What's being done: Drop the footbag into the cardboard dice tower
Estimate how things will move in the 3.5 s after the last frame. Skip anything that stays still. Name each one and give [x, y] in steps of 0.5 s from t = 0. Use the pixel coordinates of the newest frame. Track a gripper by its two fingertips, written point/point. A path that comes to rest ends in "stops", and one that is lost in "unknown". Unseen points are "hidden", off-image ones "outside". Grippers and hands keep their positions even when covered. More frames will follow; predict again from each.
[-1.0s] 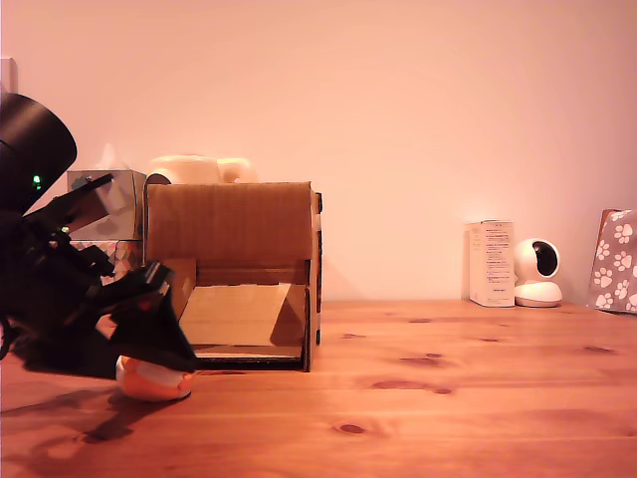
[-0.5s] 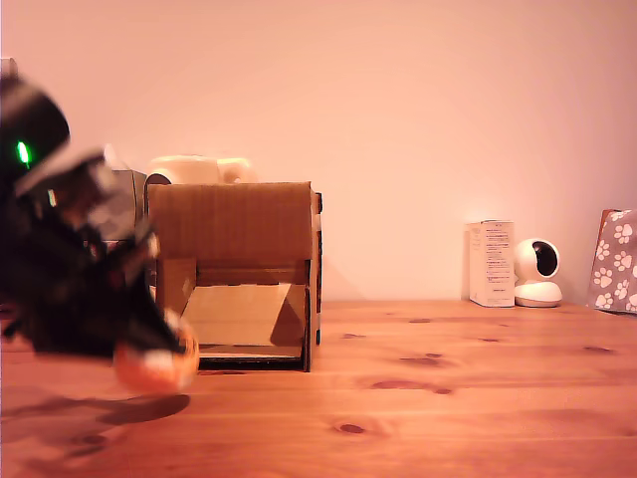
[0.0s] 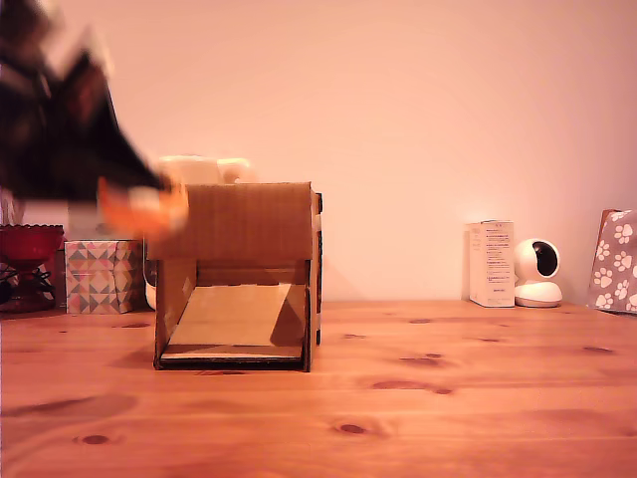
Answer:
orange and white footbag: [142, 200] [154, 66] [194, 86] [234, 106] [206, 308] [201, 358] stops
gripper: [160, 196]/[172, 187] [168, 70]/[178, 62] [240, 91]/[251, 86] [253, 114]/[263, 110] [231, 124]/[276, 111] [232, 140]/[240, 137] [227, 146]/[227, 146] [161, 166]/[161, 166]

